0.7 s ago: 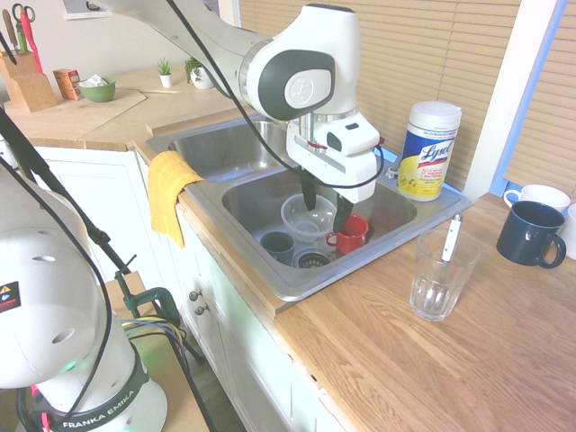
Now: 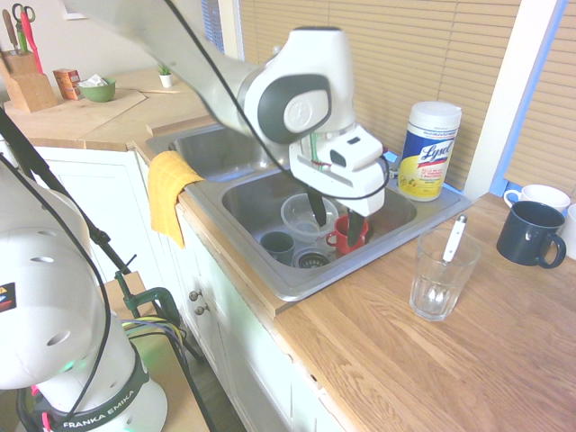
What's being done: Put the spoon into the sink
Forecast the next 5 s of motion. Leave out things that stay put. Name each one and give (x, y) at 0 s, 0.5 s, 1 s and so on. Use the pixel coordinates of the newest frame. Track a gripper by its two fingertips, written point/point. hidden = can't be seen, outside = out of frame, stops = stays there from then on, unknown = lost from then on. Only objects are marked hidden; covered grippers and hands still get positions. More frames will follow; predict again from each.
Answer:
gripper: (353, 239)/(325, 221) (372, 225)/(342, 207) (411, 212)/(377, 193) (441, 202)/(401, 182) (462, 217)/(416, 193) (459, 239)/(411, 215) (464, 228)/(415, 206) (490, 224)/(440, 199) (485, 231)/(435, 207) (471, 230)/(437, 213) (459, 227)/(444, 220)

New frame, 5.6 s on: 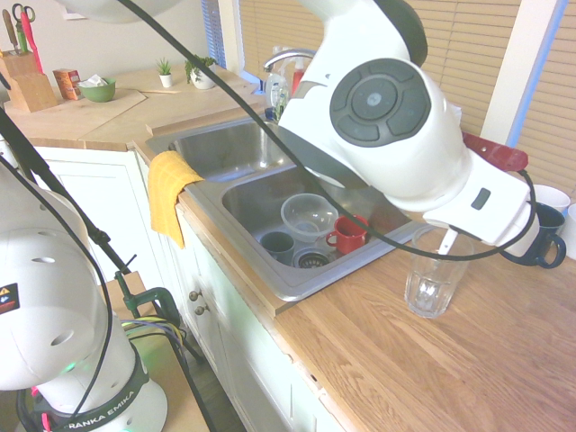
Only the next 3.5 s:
white-handled spoon: (441, 259) (444, 238) (430, 197) (395, 159) (337, 161) (322, 207) (326, 248) (333, 260)
gripper: (455, 223)/(455, 222) (469, 202)/(469, 202) (444, 154)/(443, 154) (410, 116)/(410, 116) (336, 113)/(336, 113) (327, 188)/(327, 188) (329, 224)/(329, 224) (336, 231)/(335, 231)

